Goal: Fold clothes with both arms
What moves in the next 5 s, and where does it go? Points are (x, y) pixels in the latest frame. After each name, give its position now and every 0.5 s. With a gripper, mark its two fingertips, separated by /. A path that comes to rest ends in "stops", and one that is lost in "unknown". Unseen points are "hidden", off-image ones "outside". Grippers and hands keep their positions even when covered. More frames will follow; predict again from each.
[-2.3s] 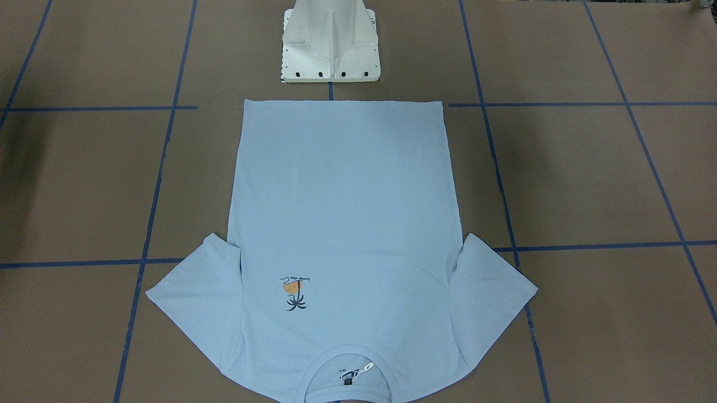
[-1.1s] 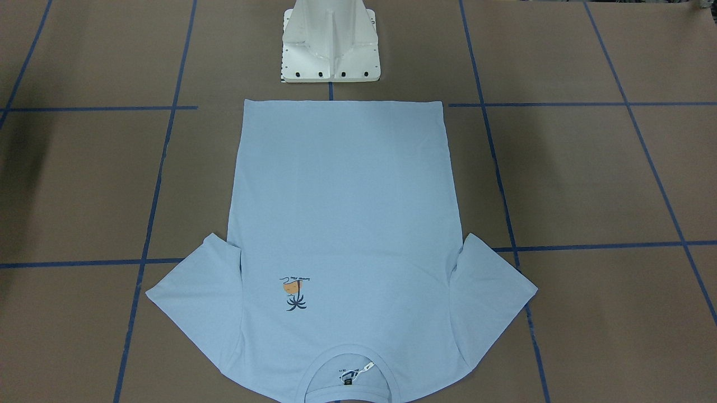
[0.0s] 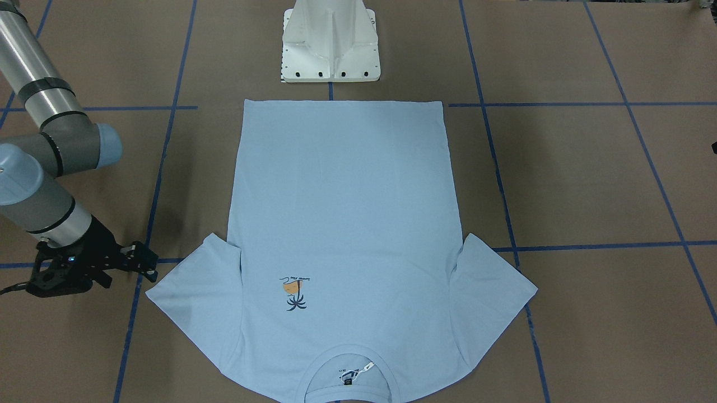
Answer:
robot's left gripper: outside/(715, 152) outside/(714, 151) outside/(713, 149) outside/(711, 147) outside/(706, 141) outside/(700, 143) (682, 212)/(639, 193) (598, 264)/(559, 254) (550, 287)/(515, 286) (538, 291)/(508, 291) (535, 289)/(509, 290)
robot's right gripper: (167, 284)/(126, 288) (174, 295)/(141, 297) (160, 298)/(151, 298) (194, 301)/(194, 301) (280, 297)/(279, 297) (312, 293)/(301, 292) (324, 244)/(287, 245) (280, 181)/(246, 188) (269, 168)/(235, 176) stops

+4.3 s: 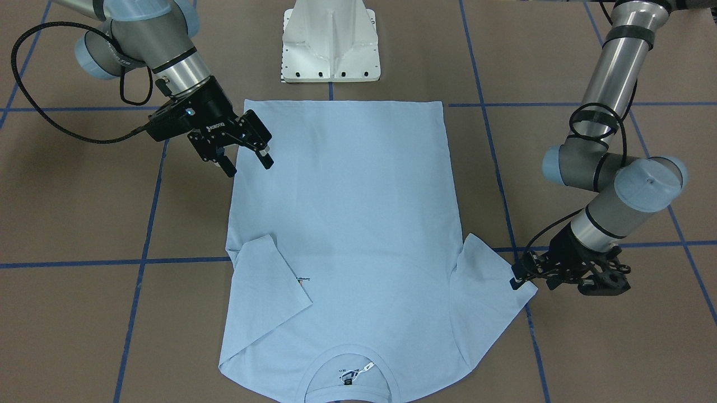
robot's left gripper: (541, 290)/(509, 290) (535, 290)/(509, 290) (536, 289)/(509, 289) (533, 290)/(512, 290) (521, 291)/(521, 291) (518, 289)/(518, 289) (474, 295)/(473, 295) (410, 292)/(409, 292) (393, 290)/(390, 290) (400, 239)/(380, 239) (425, 196)/(406, 193)
robot's right gripper: (269, 167)/(236, 175) (268, 168)/(234, 175) (268, 168)/(234, 175) (269, 168)/(235, 175) (268, 169)/(235, 176) (268, 169)/(234, 176) (264, 170)/(230, 177) (260, 172)/(227, 178) (261, 173)/(227, 179) (278, 159)/(246, 164) (289, 121)/(259, 120)

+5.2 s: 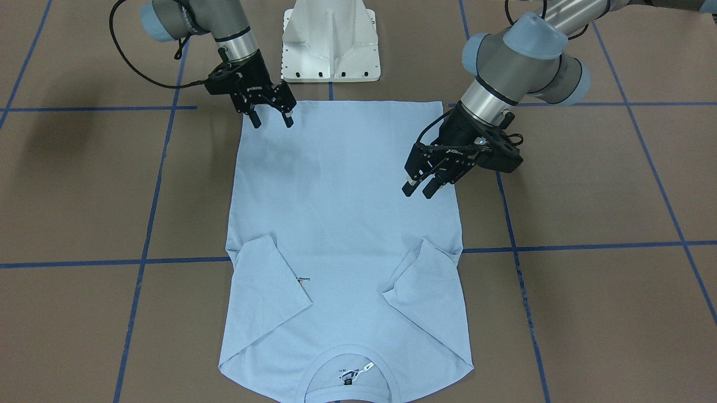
robot's left gripper: (427, 194)/(408, 191) (428, 193)/(408, 190) (426, 193)/(406, 190) (425, 193)/(405, 190) (421, 187)/(401, 184) (429, 133)/(409, 132) (450, 108)/(432, 112) (450, 101)/(433, 106) (449, 102)/(432, 106) (444, 104)/(431, 107) (432, 105)/(432, 105)
robot's right gripper: (286, 112)/(256, 110) (271, 107)/(247, 102) (260, 108)/(239, 102) (252, 107)/(244, 104) (249, 103)/(249, 103) (255, 95)/(255, 95) stops

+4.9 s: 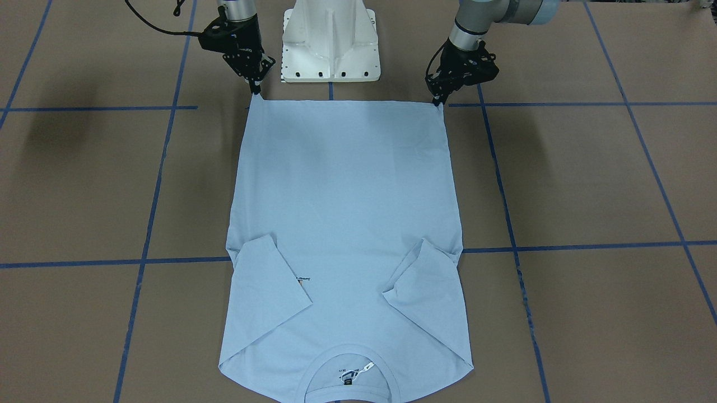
light blue T-shirt: (345, 257) (342, 248) (340, 238) (337, 232) (339, 248) (340, 261) (341, 270) (340, 274) stops
robot's left gripper: (434, 106)/(433, 106) (422, 100)/(422, 100) (408, 77)/(407, 78) (405, 65)/(405, 65) (415, 104)/(415, 104) (435, 188)/(435, 188) (446, 236)/(446, 236) (463, 276)/(463, 276) (466, 302)/(466, 302) (475, 313)/(466, 314) (480, 316)/(467, 318)
robot's right gripper: (256, 95)/(256, 95) (255, 94)/(254, 94) (243, 79)/(243, 79) (241, 76)/(240, 76) (242, 110)/(241, 110) (231, 190)/(230, 190) (229, 246)/(229, 246) (220, 287)/(219, 287) (215, 312)/(214, 311) (225, 326)/(217, 322) (243, 310)/(215, 298)

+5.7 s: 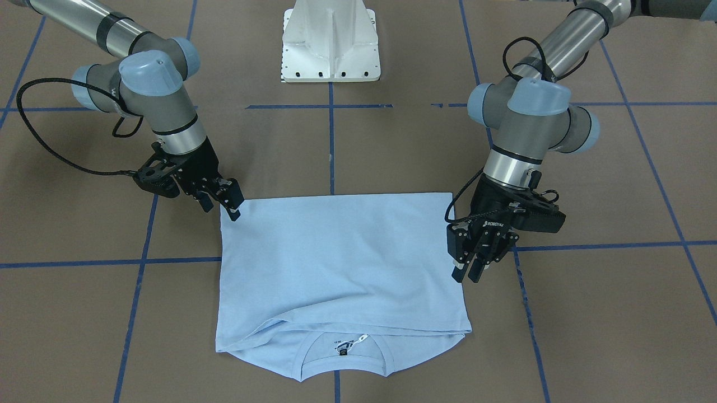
light blue T-shirt: (341, 279) (341, 279) (340, 278) (340, 277) (320, 249) (287, 199) (262, 163) stops
robot's left gripper: (471, 281)/(456, 281) (474, 280)/(459, 280) (475, 280)/(460, 280) (474, 279)/(459, 279) (475, 276)/(459, 275) (474, 268)/(458, 267) (451, 236)/(437, 234) (418, 189)/(403, 188) (393, 169)/(377, 172) (392, 162)/(377, 166) (393, 153)/(378, 157)
robot's right gripper: (236, 216)/(211, 208) (239, 210)/(215, 203) (236, 209)/(218, 203) (227, 204)/(226, 204) (213, 160)/(212, 160) (200, 65)/(200, 65) (217, 45)/(206, 42) (220, 91)/(192, 83) (216, 130)/(188, 121) (217, 141)/(189, 132) (217, 144)/(189, 134)

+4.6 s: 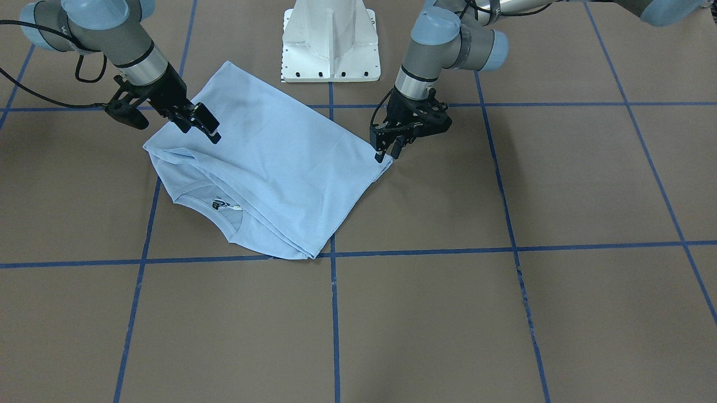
light blue T-shirt: (262, 163) (262, 163) (262, 163) (265, 165) (291, 180) (311, 203) (328, 230) (334, 238) stops
robot's left gripper: (392, 160)/(377, 164) (392, 152)/(377, 156) (392, 153)/(377, 157) (383, 158)/(381, 158) (401, 180)/(401, 180) (426, 253)/(425, 253) (423, 322)/(421, 323) (442, 280)/(415, 282) (446, 265)/(419, 266) stops
robot's right gripper: (217, 142)/(190, 132) (216, 145)/(189, 135) (213, 151)/(186, 140) (213, 152)/(186, 141) (213, 151)/(186, 141) (218, 151)/(190, 142) (231, 153)/(204, 145) (265, 160)/(235, 153) (294, 166)/(265, 160) (291, 160)/(261, 152) (292, 149)/(264, 141)

